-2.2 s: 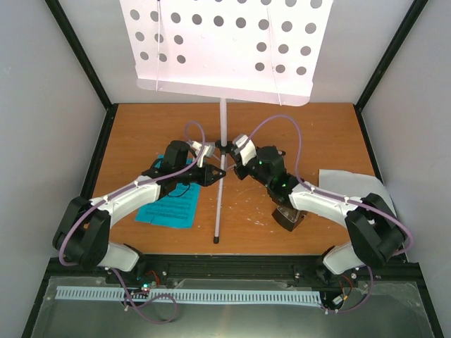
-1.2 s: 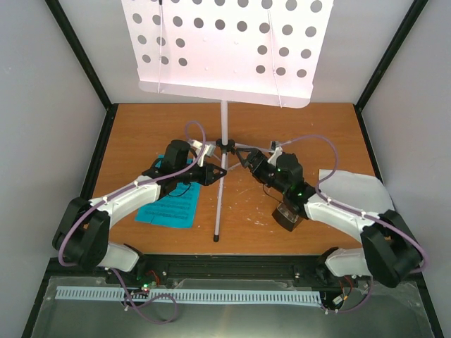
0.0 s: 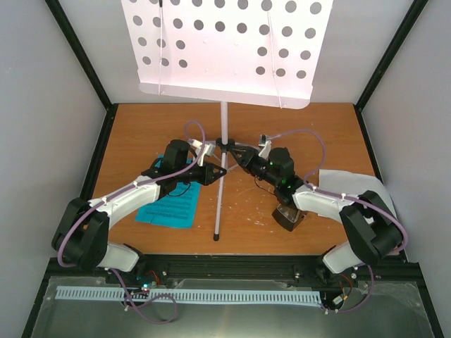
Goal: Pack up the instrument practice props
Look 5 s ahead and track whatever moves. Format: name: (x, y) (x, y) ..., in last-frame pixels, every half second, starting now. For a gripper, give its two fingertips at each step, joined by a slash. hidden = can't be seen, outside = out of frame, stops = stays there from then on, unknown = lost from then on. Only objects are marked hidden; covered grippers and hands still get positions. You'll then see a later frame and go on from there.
pale pink tripod music stand: (225, 97) (226, 99) (225, 100) (224, 101) (224, 101) (223, 97) (222, 92) (233, 96) (237, 120) (239, 145) (238, 150)
turquoise sheet of music: (172, 192) (172, 192) (172, 192) (172, 192) (172, 192) (173, 196) (174, 202) stops
robot's left gripper: (223, 170)/(225, 171) (224, 169)/(226, 170) (223, 168)/(225, 169) (223, 168)/(225, 169) (223, 168)/(225, 169) (223, 166)/(225, 168) (226, 152)/(227, 154) (228, 159)/(229, 161) (229, 174)/(231, 174) (227, 188)/(229, 188) (228, 192)/(230, 192)
robot's right gripper: (230, 148)/(233, 152) (232, 156)/(248, 147) (256, 126)/(262, 121) (236, 112)/(234, 103) (221, 108)/(220, 100) (219, 109)/(219, 104) (216, 114)/(217, 110) (225, 117)/(226, 115) (229, 137)/(232, 138) (231, 157)/(233, 159) (232, 163)/(237, 165)

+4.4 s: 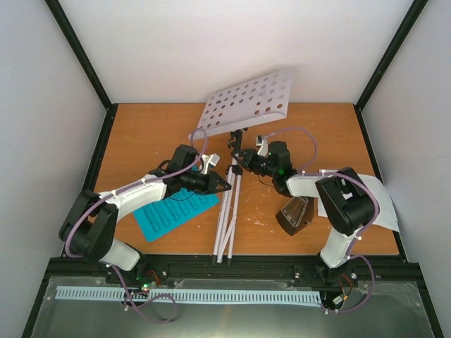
pale pink tripod music stand: (239, 144) (238, 149) (237, 154) (236, 156) (236, 156) (236, 156) (236, 156) (237, 156) (239, 157) stops
robot's left gripper: (227, 186)/(229, 186) (228, 193)/(230, 192) (221, 183)/(224, 183) (220, 184)/(223, 184) (217, 179)/(235, 183) (207, 202)/(229, 206) (202, 208)/(226, 216) (208, 212)/(224, 218) (208, 212)/(231, 221) (230, 168)/(252, 177) (137, 133)/(156, 126)
robot's right gripper: (231, 154)/(233, 156) (232, 163)/(236, 165) (229, 164)/(238, 164) (233, 160)/(243, 160) (241, 153)/(256, 151) (254, 151)/(275, 147) (257, 156)/(278, 153) (259, 156)/(281, 155) (260, 157)/(282, 156) (272, 139)/(299, 136) (317, 127)/(344, 134)

